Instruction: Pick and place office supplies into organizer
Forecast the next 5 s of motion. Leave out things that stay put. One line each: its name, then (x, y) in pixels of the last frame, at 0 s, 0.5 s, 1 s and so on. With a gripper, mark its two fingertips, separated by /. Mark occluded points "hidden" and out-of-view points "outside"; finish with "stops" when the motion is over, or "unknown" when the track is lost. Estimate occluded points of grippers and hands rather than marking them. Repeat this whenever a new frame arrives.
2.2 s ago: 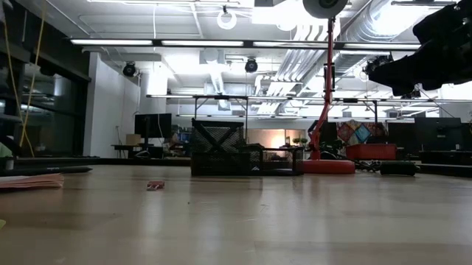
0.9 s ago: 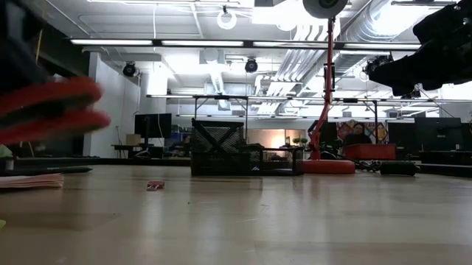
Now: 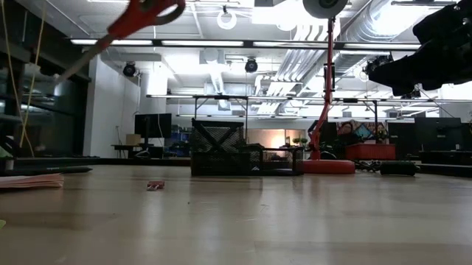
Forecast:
red-handled scissors: (122, 31) (188, 19) (254, 7) (258, 48) (245, 76) (239, 81) (238, 75) (235, 70) (228, 84) (237, 105) (243, 114)
robot's left gripper: outside outside outside (279, 11)/(280, 10) (255, 54)/(256, 53) (248, 48)/(248, 47) (247, 44)/(248, 43) (244, 35)/(245, 34) (240, 54)/(241, 53) (245, 69)/(247, 67) (247, 61)/(251, 58)

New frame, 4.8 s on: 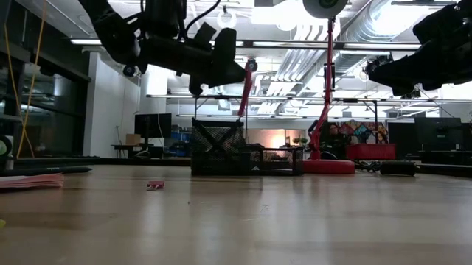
red-handled scissors: (242, 110) (244, 120) stops
black pen: (218, 145) (206, 141) stops
robot's left gripper: (244, 71)/(248, 68) (241, 47)/(244, 43) (181, 59)/(185, 58) (135, 88)/(139, 86) (112, 105)/(115, 102) (98, 129)/(102, 126) (85, 143)/(89, 140) (85, 136)/(91, 133) (102, 136)/(107, 135) (85, 152)/(88, 152) (69, 150)/(78, 149)

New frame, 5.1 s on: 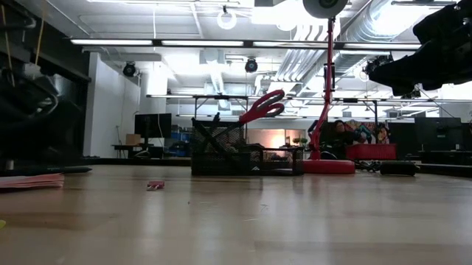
black pen: (41, 171) (45, 171) (48, 171) (50, 172) (56, 162) (68, 124) (99, 113) (135, 110) (162, 103) (191, 82) (202, 74)
robot's left gripper: (65, 152)/(75, 151) (61, 163)/(71, 164) (66, 163)/(72, 164) (70, 163)/(74, 163) (81, 151)/(85, 151) (98, 107)/(100, 107) (115, 84)/(117, 84) (165, 97)/(167, 97) (189, 110)/(190, 110) (219, 80)/(220, 78) (233, 74)/(235, 72)
robot's right gripper: (373, 74)/(367, 78) (373, 74)/(367, 78) (373, 74)/(367, 78) (373, 74)/(367, 78) (373, 74)/(367, 78) (373, 74)/(367, 78) (373, 74)/(367, 78) (373, 74)/(367, 78) (383, 65)/(375, 75) (387, 99)/(380, 108) (351, 76)/(341, 89)

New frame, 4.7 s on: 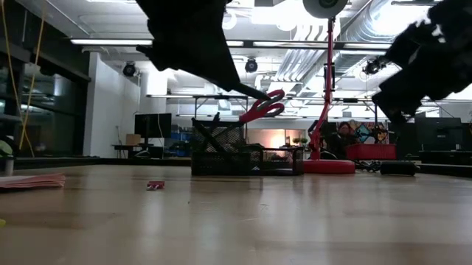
black pen: (202, 74) (202, 74) (203, 74) (204, 74) (207, 74) (210, 74) (213, 76) (213, 79) (201, 43) (203, 19) (215, 1)
robot's left gripper: (230, 72)/(233, 70) (232, 74)/(234, 72) (232, 74)/(234, 72) (235, 72)/(237, 70) (241, 68)/(242, 66) (242, 66)/(244, 65) (240, 68)/(243, 66) (225, 1)/outside outside outside outside
robot's right gripper: (378, 90)/(371, 101) (333, 96)/(320, 108) (291, 94)/(276, 99) (271, 85)/(261, 89) (266, 93)/(255, 98) (261, 88)/(254, 92) (255, 92)/(253, 93) (251, 95)/(250, 95) (240, 67)/(239, 68) (231, 43)/(230, 44) (227, 13)/(227, 14)

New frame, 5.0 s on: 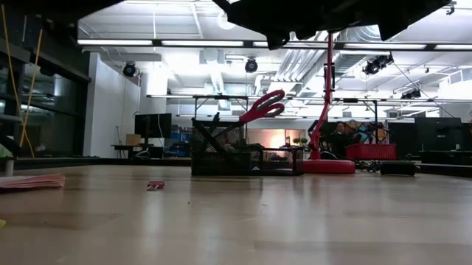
robot's left gripper: outside (143, 11)/(144, 4) (159, 19)/(159, 11) outside outside outside outside outside outside outside outside
robot's right gripper: (227, 14)/(227, 15) (228, 9)/(227, 10) outside outside outside outside outside outside outside (228, 20)/(227, 25) (254, 92)/(252, 94)

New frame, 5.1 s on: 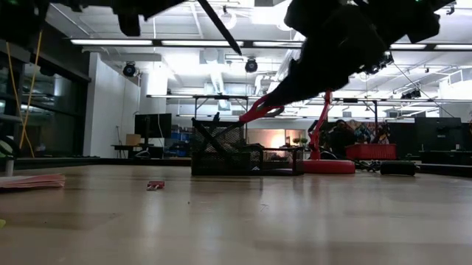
black pen: (209, 10) (209, 38) (210, 83) (212, 117) (215, 134) (217, 144) (217, 144) hidden hidden hidden hidden
robot's left gripper: outside (210, 23)/(212, 21) (207, 62)/(209, 62) (211, 84)/(214, 84) (220, 63)/(231, 55) (217, 11)/outside outside outside outside stops
robot's right gripper: (263, 103)/(261, 106) (290, 104)/(284, 107) (296, 102)/(289, 104) (296, 102)/(289, 104) (296, 101)/(289, 104) (302, 120)/(290, 120) (226, 101)/(224, 105) (145, 151)/(156, 148) (139, 171)/(155, 167) (144, 187)/(162, 183) (163, 210)/(175, 197)

